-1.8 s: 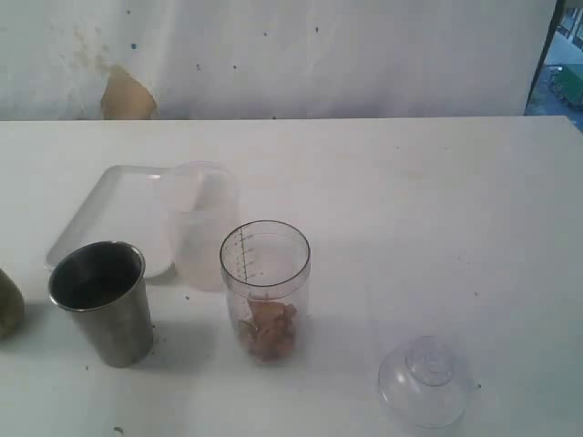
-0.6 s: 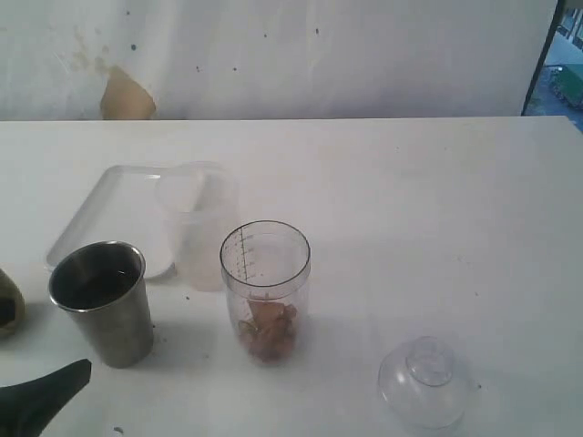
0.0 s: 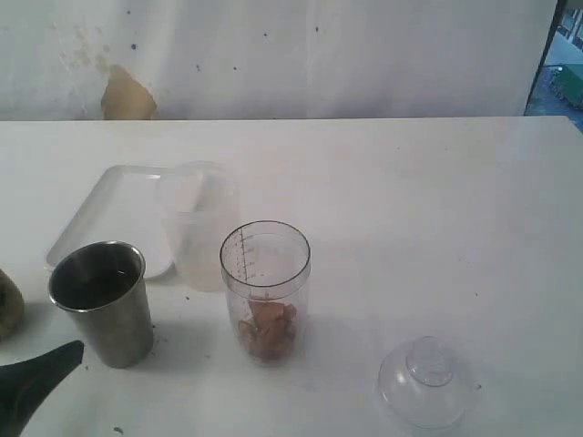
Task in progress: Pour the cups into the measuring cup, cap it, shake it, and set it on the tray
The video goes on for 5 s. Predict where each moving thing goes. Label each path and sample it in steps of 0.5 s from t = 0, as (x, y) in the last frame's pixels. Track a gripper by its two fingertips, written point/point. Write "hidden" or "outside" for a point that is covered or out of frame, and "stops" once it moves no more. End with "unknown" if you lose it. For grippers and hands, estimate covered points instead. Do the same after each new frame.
robot's left gripper: (11, 292)/(84, 348) (33, 258)/(98, 302) outside/(6, 70) outside outside outside/(15, 151) outside/(77, 270) (36, 275)/(111, 297) (46, 286)/(119, 313) (59, 309)/(129, 337) (92, 301)/(155, 339)

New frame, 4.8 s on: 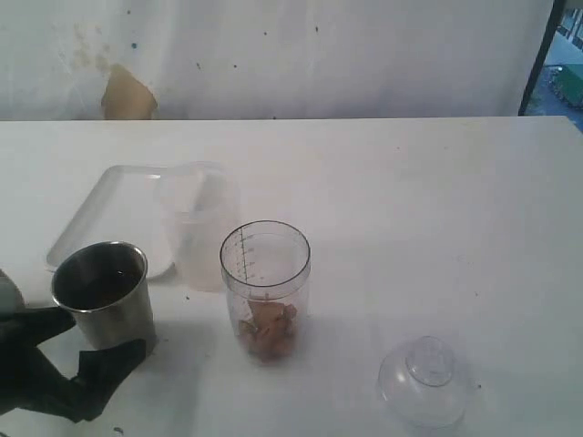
stainless steel cup: (108, 303) (112, 297) (117, 292) (120, 290) (121, 289) (121, 282) (120, 271) (125, 229) (139, 150) (164, 123) (216, 97)
robot's left gripper: (78, 315)/(144, 347) (102, 278)/(164, 319) (106, 272)/(168, 310) (108, 272)/(169, 312) (114, 268)/(174, 308) (119, 270)/(174, 308) (125, 274)/(167, 304) (122, 226)/(167, 257) (156, 130)/(198, 157) (171, 84)/(212, 119) (234, 85)/(265, 132)

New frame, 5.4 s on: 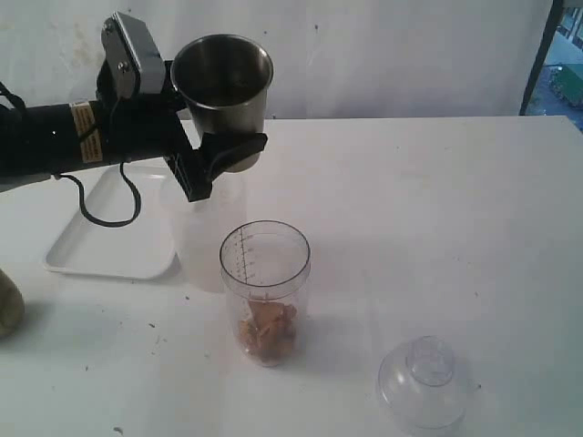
stainless steel cup: (225, 100) (228, 111) (230, 123) (233, 134) (235, 142) (235, 148) (233, 137) (230, 128) (230, 130) (248, 144) (248, 148)
robot's left gripper: (240, 85)/(269, 136) (243, 103)/(268, 154) (247, 116)/(266, 176) (250, 116)/(263, 181) (253, 117)/(261, 186) (255, 117)/(259, 187) (252, 104)/(258, 175) (246, 97)/(254, 168) (243, 97)/(250, 167) (258, 103)/(260, 174) (260, 102)/(258, 172)

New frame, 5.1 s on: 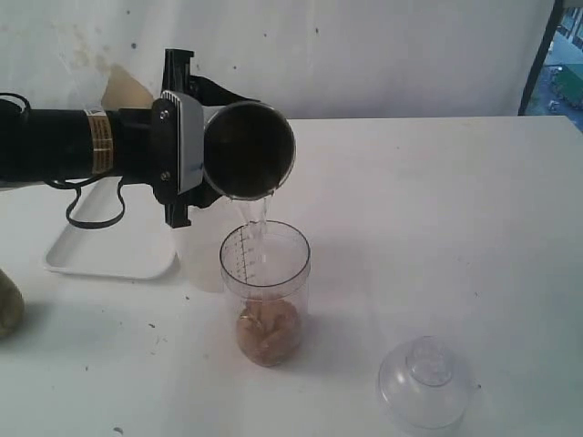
stainless steel cup: (248, 148) (240, 134) (232, 120) (224, 106) (116, 85) (27, 100) (12, 156) (24, 169) (22, 182) stops
robot's left gripper: (260, 102)/(258, 172) (259, 95)/(256, 164) (252, 95)/(257, 165) (223, 94)/(259, 136) (113, 85)/(157, 97) (17, 105)/(68, 113) (4, 161)/(53, 161) (15, 173)/(63, 176) (13, 182)/(61, 185) (4, 185)/(70, 189) outside/(53, 171)

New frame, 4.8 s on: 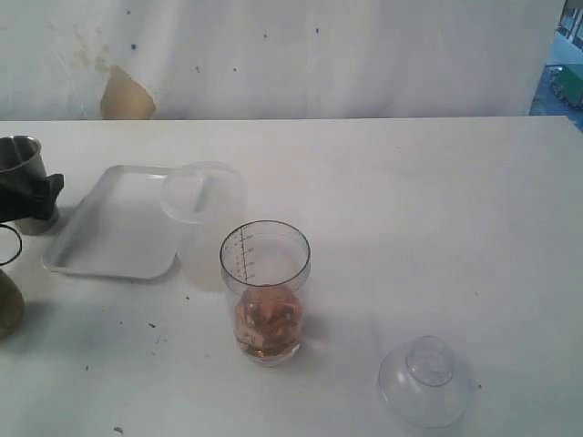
robot's left gripper: outside/(64, 180) outside/(32, 133) outside outside outside outside outside outside outside outside outside

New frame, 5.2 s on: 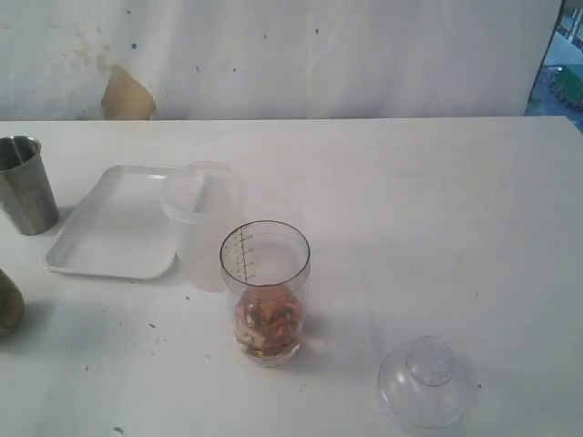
robot's right gripper: outside outside outside outside outside outside outside (541, 200)/outside (451, 351)/(488, 328) (422, 379)/(456, 347) (427, 358)/(456, 332)

